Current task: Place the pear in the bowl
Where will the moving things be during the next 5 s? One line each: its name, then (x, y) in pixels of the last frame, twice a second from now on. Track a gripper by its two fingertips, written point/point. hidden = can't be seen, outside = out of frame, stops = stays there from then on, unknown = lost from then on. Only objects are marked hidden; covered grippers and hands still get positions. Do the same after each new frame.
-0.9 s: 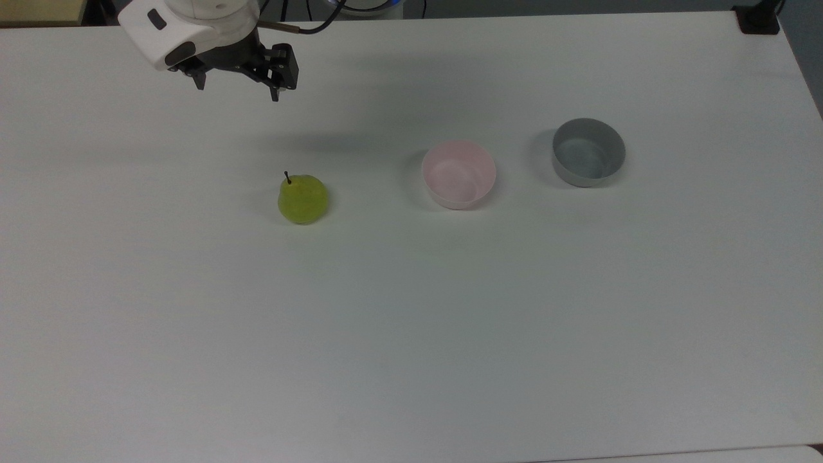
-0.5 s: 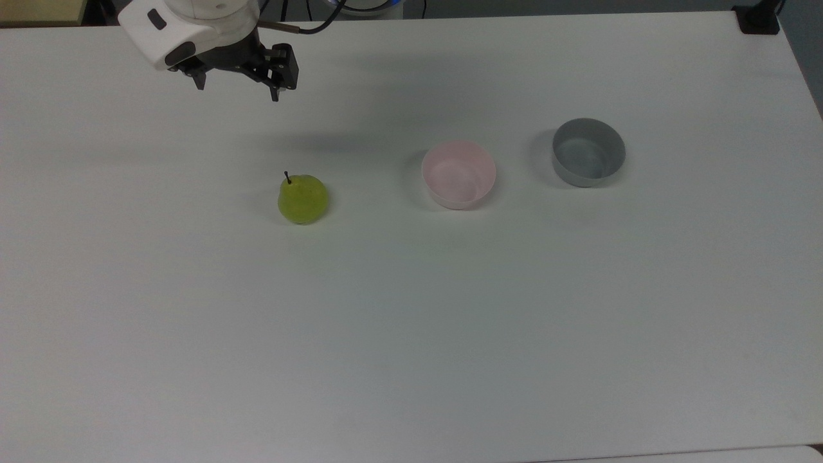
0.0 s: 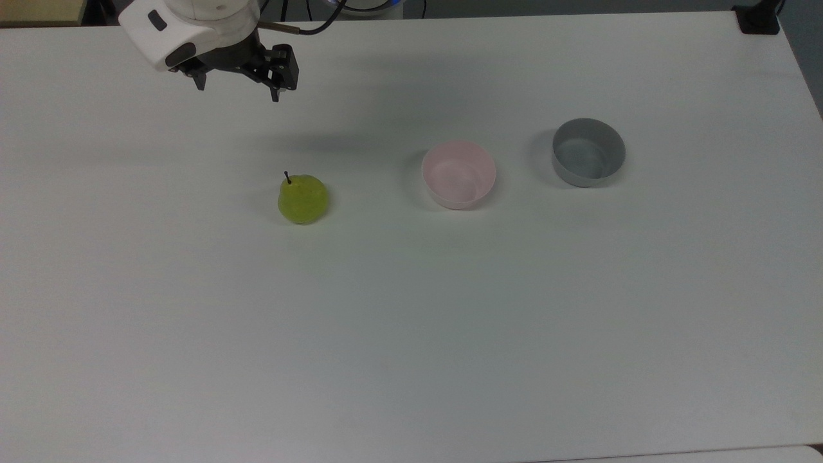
green pear: (302, 199) (302, 199) (302, 199) (302, 199) (301, 199) (291, 183) (317, 164) (399, 154) (466, 155) (469, 171) (467, 173)
gripper: (209, 85)/(275, 96) (216, 110)/(280, 120) (251, 162)/(309, 167) (276, 188)/(331, 190) (282, 192)/(325, 193) (270, 182)/(315, 184) (276, 147)/(326, 149) (383, 149)/(430, 146) (447, 149)/(490, 143) (454, 166)/(494, 159) (449, 170)/(499, 161)

